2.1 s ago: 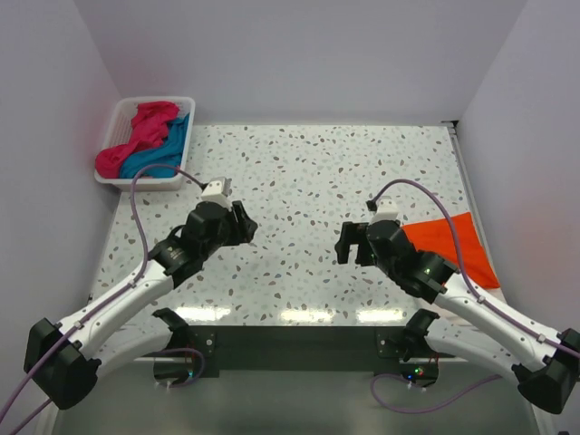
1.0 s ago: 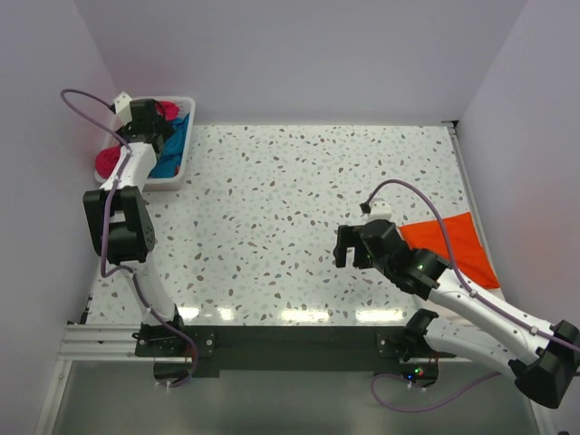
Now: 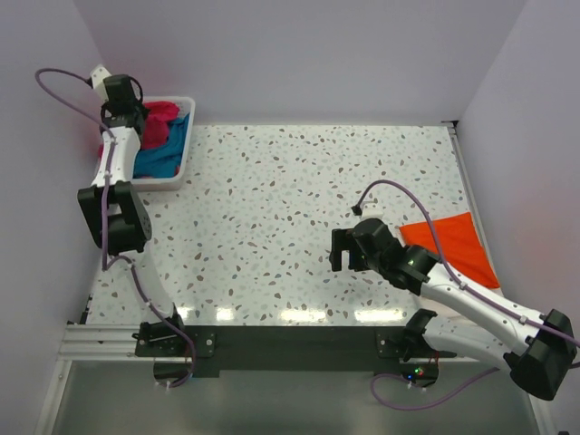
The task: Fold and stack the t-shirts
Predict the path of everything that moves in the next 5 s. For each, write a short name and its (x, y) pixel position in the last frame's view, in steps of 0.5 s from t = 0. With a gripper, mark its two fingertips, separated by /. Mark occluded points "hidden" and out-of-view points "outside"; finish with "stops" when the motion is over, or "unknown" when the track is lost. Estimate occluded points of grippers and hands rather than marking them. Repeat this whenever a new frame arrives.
pink-red t-shirt: (140, 131) (177, 107) (251, 187) (273, 213) (271, 212) (268, 209) (267, 209) (261, 207) (226, 173) (238, 161) (306, 217)
robot's left gripper: (137, 111)/(137, 111) (164, 25)/(164, 25) (238, 88)/(238, 88) (280, 115)/(280, 115) (270, 113)/(270, 113) (268, 114)/(268, 114) (268, 118)/(268, 118) (244, 110)/(244, 110) (162, 61)/(162, 61) (264, 39)/(264, 39) (323, 179)/(342, 181)
robot's right gripper: (330, 258)/(360, 253) (335, 251)/(366, 247) (341, 245)/(372, 242) (328, 249)/(357, 244) (293, 254)/(314, 247) (291, 248)/(309, 242) (288, 252)/(299, 247) (298, 241)/(298, 241) (269, 222)/(269, 222) (297, 195)/(297, 195) (338, 274)/(338, 274)

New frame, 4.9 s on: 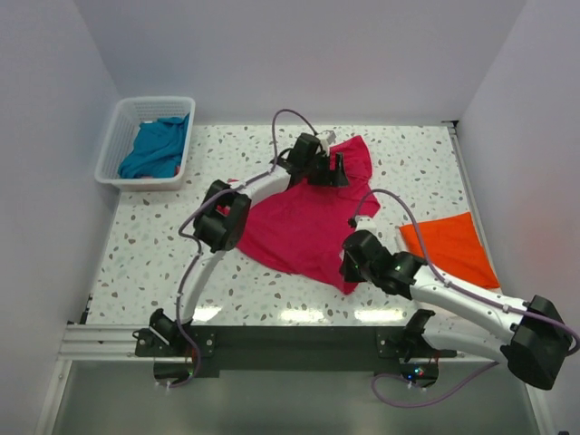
pink-red t-shirt: (308, 217) (294, 212) (289, 225) (288, 227) (290, 216) (290, 214) (290, 214) (290, 214) (290, 214) (290, 213) (288, 208)
robot's left gripper: (329, 180)/(347, 181) (238, 140)/(252, 135) (228, 224)/(245, 219) (233, 221)/(244, 216) (231, 186)/(248, 181) (233, 147)/(258, 142) (235, 195)/(251, 191) (234, 249)/(248, 248) (231, 265)/(247, 263) (236, 267)/(251, 266) (234, 247)/(249, 244)
robot's right gripper: (340, 270)/(340, 270) (280, 289)/(280, 289) (301, 253)/(324, 250) (310, 219)/(330, 218) (324, 228)/(342, 228) (334, 215)/(352, 216) (319, 226)/(333, 225) (316, 225)/(329, 224) (323, 226)/(327, 225) (340, 212)/(340, 212) (383, 207)/(383, 207)

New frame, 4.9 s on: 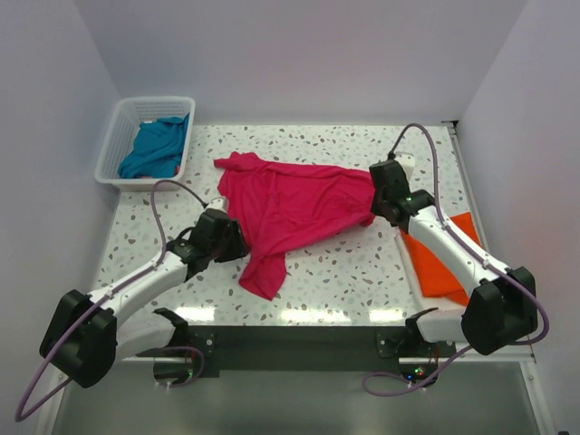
pink-red t-shirt: (288, 208) (289, 208) (289, 206) (287, 203) (283, 203) (290, 231) (291, 233) (292, 233) (292, 233) (287, 223) (279, 206)
robot's left gripper: (234, 251)/(248, 248) (233, 243)/(246, 237) (230, 223)/(230, 223) (209, 187)/(209, 187) (199, 177)/(199, 177) (201, 156)/(209, 153) (225, 210)/(240, 206) (207, 254)/(223, 242) (209, 255)/(223, 244) (208, 225)/(208, 225) (184, 182)/(184, 182)
robot's right gripper: (382, 206)/(382, 206) (385, 205)/(385, 205) (385, 202)/(385, 202) (392, 198)/(392, 198) (397, 192)/(397, 192) (397, 179)/(397, 179) (394, 192)/(394, 192) (394, 195)/(394, 195) (393, 197)/(393, 197) (396, 196)/(396, 196) (418, 168)/(418, 168)

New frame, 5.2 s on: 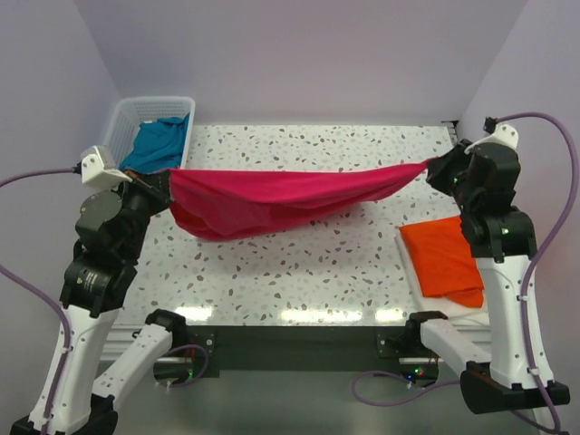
pink-red t-shirt: (275, 198) (282, 142) (291, 77) (292, 164) (291, 172) (289, 175) (289, 175) (291, 176) (293, 176) (292, 180) (291, 183)
robot's left gripper: (167, 170)/(167, 170) (211, 93)/(211, 93) (194, 38)/(194, 38) (214, 150)/(217, 147) (217, 186)/(236, 175) (209, 251)/(226, 240) (230, 254)/(241, 246) (241, 246)/(242, 246) (241, 215)/(241, 215) (235, 253)/(248, 248) (234, 268)/(246, 264)
robot's right gripper: (432, 161)/(432, 161) (410, 122)/(410, 122) (419, 69)/(419, 69) (394, 182)/(394, 182) (391, 193)/(391, 193) (394, 199)/(394, 199) (394, 203)/(394, 203) (394, 203)/(394, 203) (397, 198)/(397, 198) stops

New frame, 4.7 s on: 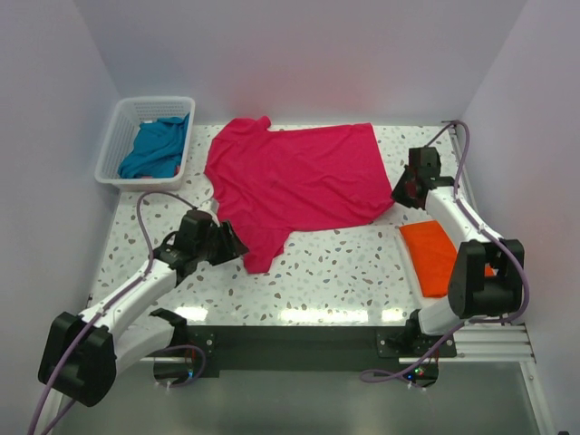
pink-red t-shirt: (291, 183) (291, 183) (291, 183) (296, 173) (293, 195) (289, 191) (280, 148) (287, 170) (293, 191) (293, 189) (292, 185)
robot's left gripper: (235, 254)/(247, 250) (237, 269)/(250, 265) (251, 269)/(257, 267) (246, 209)/(246, 209) (173, 162)/(173, 162) (195, 74)/(195, 74) (186, 10)/(186, 10) (192, 81)/(192, 81) (210, 232)/(210, 232) (207, 238)/(207, 238) (209, 200)/(209, 200)
robot's right gripper: (396, 199)/(396, 199) (397, 198)/(397, 198) (397, 198)/(397, 198) (402, 196)/(402, 196) (450, 154)/(450, 154) (437, 101)/(437, 101) (402, 70)/(402, 70) (397, 141)/(397, 141) (390, 241)/(390, 241) (393, 237)/(393, 237) (388, 213)/(388, 213)

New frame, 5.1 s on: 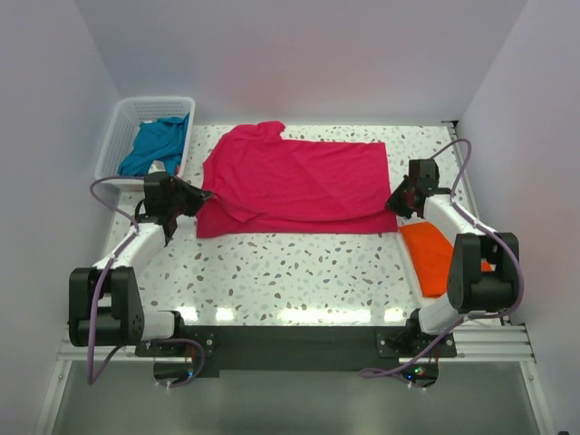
pink-red t-shirt: (292, 183) (292, 180) (292, 178) (292, 178) (292, 178) (291, 178) (291, 180) (290, 186) (287, 218) stops
robot's left gripper: (210, 194)/(210, 194) (214, 184)/(214, 184) (217, 174)/(217, 174) (216, 163)/(226, 151) (203, 209)/(212, 201) (205, 230)/(218, 216) (205, 217)/(212, 209) (198, 216)/(198, 216) (189, 256)/(190, 254) (192, 246)/(201, 238) (193, 218)/(202, 211)
robot's right gripper: (387, 207)/(387, 207) (392, 199)/(392, 199) (388, 198)/(388, 198) (382, 190)/(395, 201) (386, 202)/(399, 212) (383, 220)/(395, 229) (386, 220)/(388, 222) (388, 216)/(388, 216) (390, 253)/(392, 254) (353, 235)/(369, 237) (258, 231)/(269, 225)

